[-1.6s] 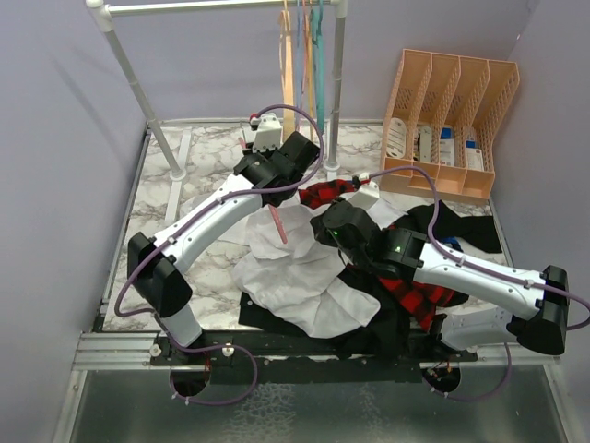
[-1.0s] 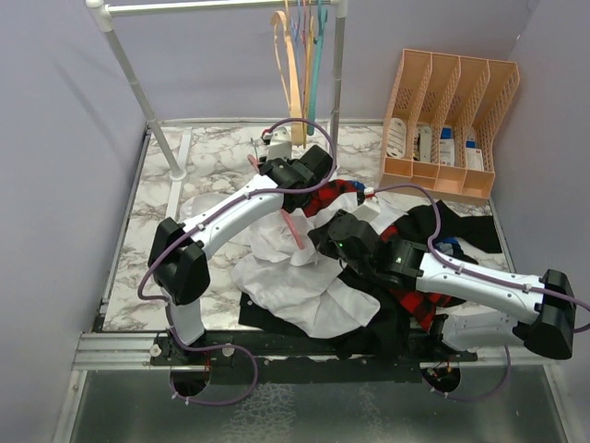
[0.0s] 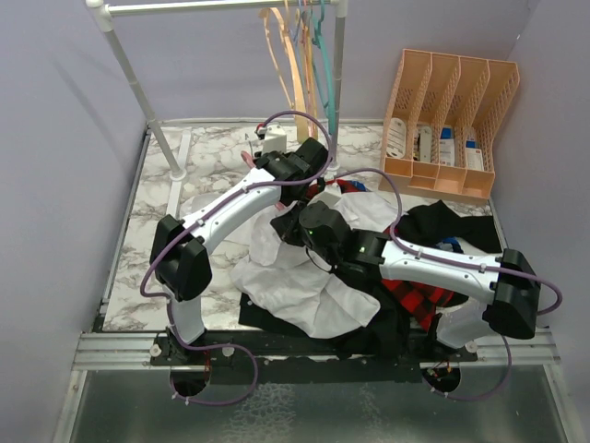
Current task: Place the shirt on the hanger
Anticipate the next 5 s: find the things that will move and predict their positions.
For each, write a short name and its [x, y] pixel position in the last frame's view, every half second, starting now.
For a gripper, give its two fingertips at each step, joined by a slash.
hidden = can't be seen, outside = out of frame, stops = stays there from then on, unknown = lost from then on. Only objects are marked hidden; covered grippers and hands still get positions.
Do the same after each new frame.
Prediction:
pink wavy hanger: [269, 189] [273, 182] [274, 178] [273, 178] [273, 177] [272, 175] stops
robot's right gripper: [274, 219]/[275, 219] [266, 219]/[294, 210] [288, 221]/[308, 203] [302, 239]/[319, 219] [292, 237]/[298, 228] [289, 234]/[293, 230] [278, 234]/[289, 223] [277, 222]/[282, 218] [273, 222]/[278, 218] [268, 217]/[275, 212] [263, 206]/[264, 205]

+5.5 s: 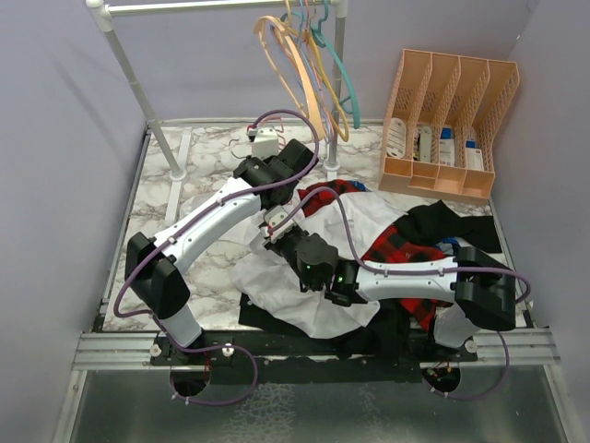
pink wavy hanger: [272, 171] [272, 170] [272, 170] [273, 168] [274, 165] [274, 162] [280, 172] [285, 182] [303, 190] [316, 198] [300, 219]
robot's left gripper: [256, 186]/[259, 186] [254, 186]/[257, 185] [255, 185]/[258, 184] [255, 185]/[258, 185] [259, 180]/[262, 179] [260, 186]/[263, 186] [248, 181]/[277, 179] [229, 150]/[270, 155] [220, 114]/[241, 130] [234, 139]/[242, 164] [272, 169]/[269, 197]
robot's right gripper: [268, 215]/[272, 212] [263, 212]/[269, 207] [258, 215]/[272, 205] [260, 206]/[270, 201] [263, 222]/[278, 211] [280, 216]/[283, 214] [286, 218]/[289, 215] [291, 230]/[294, 228] [312, 231]/[316, 228] [337, 243]/[340, 240] [330, 262]/[332, 258]

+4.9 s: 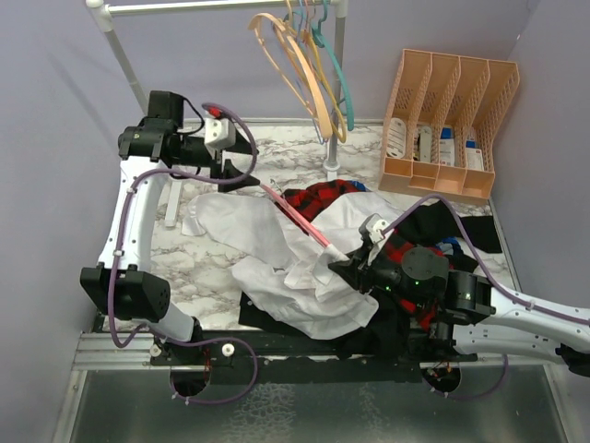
pink wavy hanger: [301, 220] [300, 216] [294, 218] [290, 221] [285, 223] [276, 224] [265, 225] [253, 225] [242, 234] [251, 227] [252, 237]
robot's left gripper: [261, 154]/[261, 181] [268, 188]/[263, 214] [264, 175]/[259, 202] [259, 183]/[255, 205] [263, 198]/[263, 200] [259, 202]/[259, 204] [250, 203]/[250, 205] [239, 196]/[239, 198] [236, 216]/[237, 218] [241, 209]/[242, 211] [239, 232]/[240, 234]
robot's right gripper: [330, 261]/[332, 258] [332, 259]/[334, 256] [329, 262]/[331, 259] [327, 266]/[329, 263] [324, 262]/[327, 259] [321, 261]/[325, 256] [301, 259]/[309, 246] [284, 253]/[296, 236] [268, 233]/[284, 215] [265, 216]/[286, 194] [324, 206]/[337, 194]

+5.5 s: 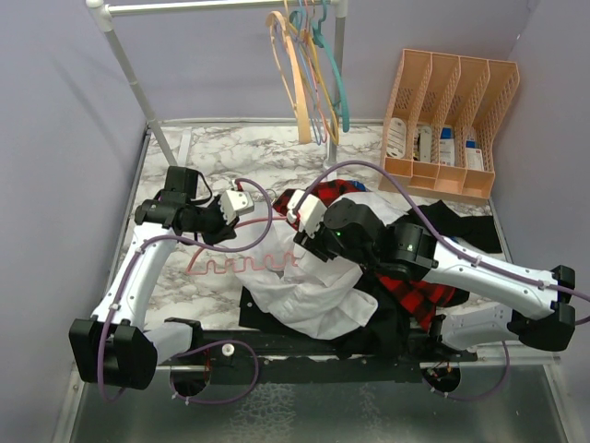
pink wavy hanger: [254, 246] [254, 245] [254, 244] [254, 244] [253, 248] [252, 240] stops
robot's left gripper: [236, 233]/[237, 235] [236, 231]/[237, 233] [235, 233]/[236, 235] [236, 230]/[237, 231] [235, 235]/[236, 237] [230, 228]/[231, 230] [228, 224]/[229, 225] [230, 225]/[232, 226] stops
robot's right gripper: [305, 238]/[313, 223] [311, 238]/[315, 229] [311, 228]/[311, 227] [300, 243]/[317, 214] [312, 168]/[319, 163] [274, 207]/[310, 202] [298, 234]/[328, 236] [295, 213]/[323, 216] [300, 210]/[326, 210] [294, 212]/[320, 213] [300, 221]/[323, 224]

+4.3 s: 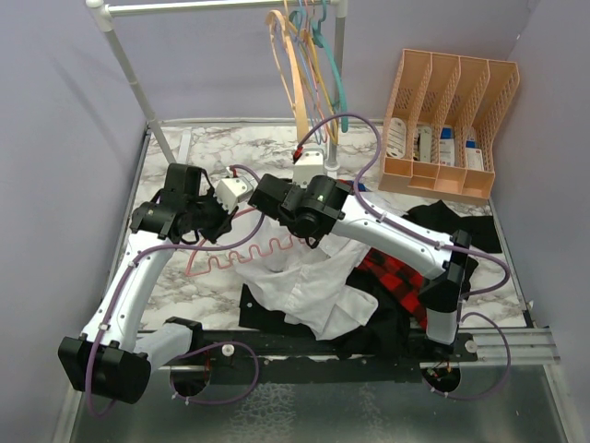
white shirt: [306, 261] [306, 261] [306, 261] [305, 261] [306, 260] [308, 253] [312, 239] [312, 238] [310, 234] [309, 230] [309, 229]
pink wavy hanger: [253, 235] [253, 236] [254, 238] [255, 240] [254, 238] [254, 223] [252, 193] [252, 210] [248, 209] [243, 201] [236, 196]
robot's left gripper: [231, 227]/[232, 228] [231, 227]/[232, 228] [232, 229]/[233, 231] [235, 234]/[236, 236] [227, 235]/[229, 237] [228, 226]/[230, 227] [221, 191]/[223, 192] [222, 217]/[224, 218] [213, 216]/[215, 217] [210, 206]/[213, 206] [203, 201]/[205, 201]
robot's right gripper: [295, 212]/[321, 212] [296, 219]/[323, 221] [311, 220]/[316, 221] [319, 208]/[320, 208] [312, 199]/[313, 199] [285, 181]/[287, 181] [266, 154]/[267, 154] [257, 194]/[259, 194] [242, 194]/[243, 194] [249, 192]/[250, 192] [250, 197]/[251, 197]

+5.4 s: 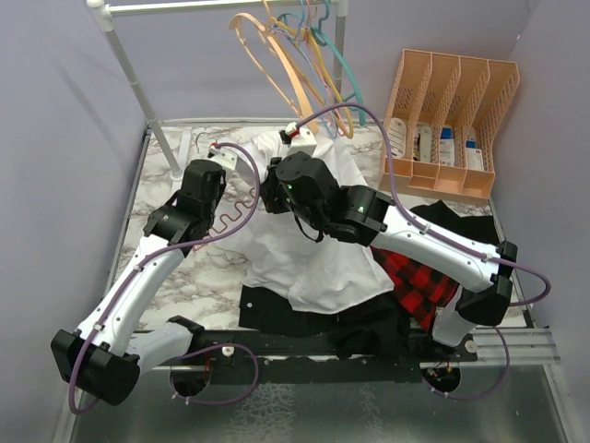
white shirt: [309, 229] [309, 227] [310, 228] [310, 227] [312, 230] [309, 230] [316, 251] [318, 257] stops
pink wavy hanger: [234, 193] [235, 192] [235, 192] [235, 193] [240, 201] [236, 205] [240, 223] [245, 228] [250, 228] [255, 228] [258, 227]
robot's left gripper: [197, 194]/[199, 195] [199, 193]/[201, 194] [199, 193]/[201, 194] [200, 195]/[202, 196] [210, 188]/[212, 189] [206, 195]/[209, 196] [222, 203]/[223, 205] [228, 207]/[229, 209] [231, 205]/[232, 207] [235, 207]/[236, 209] [237, 201]/[238, 203]
robot's right gripper: [259, 189]/[261, 189] [241, 195]/[243, 195] [232, 208]/[234, 208] [231, 220]/[233, 219] [248, 250]/[269, 225] [310, 237]/[328, 197] [300, 222]/[316, 184] [279, 225]/[284, 190] [300, 245]/[305, 212] [295, 242]/[303, 203] [292, 236]/[296, 220]

